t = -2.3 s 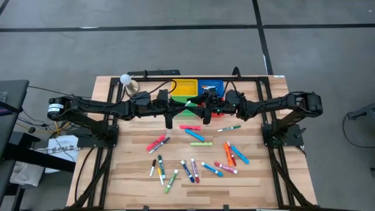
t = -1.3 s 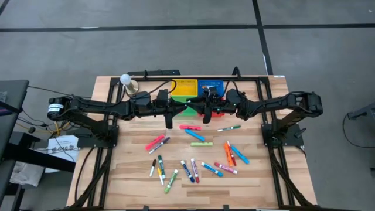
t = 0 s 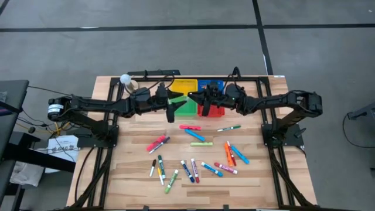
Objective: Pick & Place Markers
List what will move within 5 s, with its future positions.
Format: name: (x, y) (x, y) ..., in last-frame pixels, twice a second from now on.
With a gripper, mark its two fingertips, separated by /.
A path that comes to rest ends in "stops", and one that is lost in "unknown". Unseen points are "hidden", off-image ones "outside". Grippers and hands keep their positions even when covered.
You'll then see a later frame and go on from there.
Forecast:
white marker with pink cap: (190, 94) (196, 88) (203, 81) (207, 77) (210, 76) (213, 75) (212, 78) (209, 85) (209, 88) (210, 90) (210, 91)
robot's left gripper: (184, 94)/(187, 100) (178, 91)/(181, 97) (168, 93)/(172, 97) (166, 96)/(169, 100) (167, 95)/(170, 98) (168, 94)/(171, 97) (168, 92)/(172, 96) stops
robot's right gripper: (188, 94)/(188, 93) (193, 83)/(193, 83) (203, 72)/(203, 71) (208, 72)/(209, 72) (213, 72)/(214, 71) (211, 74)/(212, 72) (211, 80)/(212, 78) (207, 85)/(207, 84) (203, 87)/(203, 86) (206, 89)/(206, 88) (205, 92)/(205, 91)

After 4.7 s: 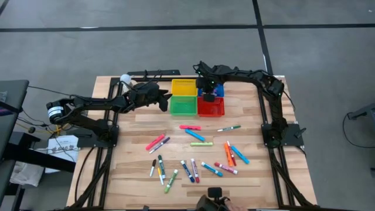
robot's left gripper: (169, 91)/(173, 94) (169, 91)/(172, 94) (169, 91)/(172, 94) (169, 91)/(172, 94) (169, 91)/(173, 94) (170, 92)/(173, 96) (167, 92)/(170, 96) (168, 102)/(170, 106) (171, 114)/(171, 119) (170, 126)/(170, 130) (157, 154)/(157, 158)
robot's right gripper: (205, 91)/(205, 89) (205, 93)/(205, 91) (204, 93)/(204, 91) (204, 93)/(204, 89) (204, 87)/(204, 83) (205, 90)/(205, 86) (209, 90)/(210, 86) (222, 97)/(224, 94) (231, 97)/(233, 93) (234, 99)/(236, 96) (233, 101)/(235, 98)

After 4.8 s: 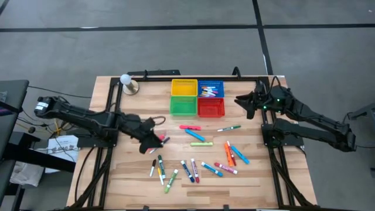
robot's left gripper: (163, 143)/(163, 147) (152, 169)/(151, 173) (152, 171)/(154, 175) (151, 165)/(155, 168) (151, 165)/(155, 167) (150, 163)/(154, 165) (150, 162)/(154, 165) (152, 163)/(156, 166) (151, 163)/(154, 166) stops

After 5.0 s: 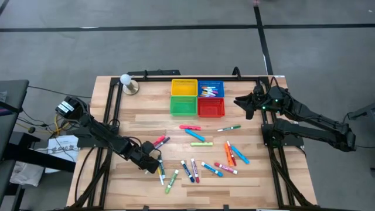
white marker with black cap: (150, 166) (149, 165) (159, 149) (170, 135) (181, 121) (187, 112) (187, 111) (187, 111) (187, 110) (187, 110) (191, 105)
robot's left gripper: (151, 163)/(152, 164) (152, 163)/(154, 164) (161, 145)/(162, 146) (172, 127)/(173, 127) (182, 117)/(182, 117) (187, 108)/(188, 108) (187, 107)/(188, 107) (187, 107)/(188, 107) (187, 106)/(187, 106) (187, 106)/(187, 106) (181, 102)/(182, 103)
robot's right gripper: (233, 101)/(235, 99) (233, 101)/(235, 99) (233, 101)/(235, 98) (232, 92)/(233, 90) (214, 107)/(214, 104) (199, 117)/(199, 112) (187, 117)/(186, 112) (182, 116)/(182, 112) (183, 115)/(183, 113) stops

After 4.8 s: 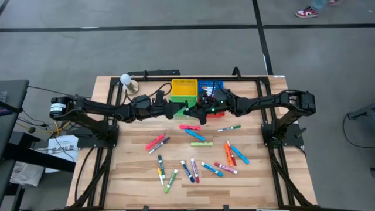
white marker with black cap: (187, 110) (198, 98) (209, 86) (216, 81) (215, 81) (211, 83) (210, 88) (209, 91) stops
robot's left gripper: (185, 103)/(186, 104) (172, 102)/(173, 104) (162, 111)/(162, 112) (160, 107)/(161, 108) (158, 102)/(160, 103) (158, 102)/(160, 103) (159, 102)/(160, 104) (159, 102)/(160, 103) (159, 102)/(160, 103) (159, 102)/(160, 104) (161, 107)/(162, 109)
robot's right gripper: (183, 113)/(183, 112) (185, 109)/(186, 109) (202, 89)/(203, 88) (216, 78)/(217, 77) (213, 85)/(214, 84) (209, 87)/(209, 86) (210, 93)/(211, 92) (212, 93)/(212, 92) (211, 94)/(212, 92) (211, 92)/(212, 90) (207, 93)/(208, 91)

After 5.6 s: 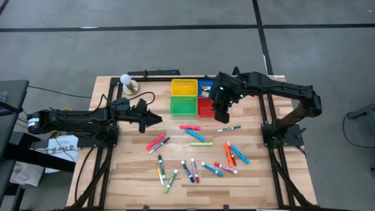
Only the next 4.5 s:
robot's left gripper: (162, 119)/(162, 121) (163, 125)/(162, 128) (163, 137)/(161, 139) (160, 158)/(160, 161) (150, 176)/(151, 179) (151, 181)/(155, 182) (156, 176)/(160, 176) stops
robot's right gripper: (212, 110)/(212, 107) (221, 114)/(222, 111) (230, 111)/(231, 108) (239, 108)/(239, 106) (241, 110)/(241, 108) stops

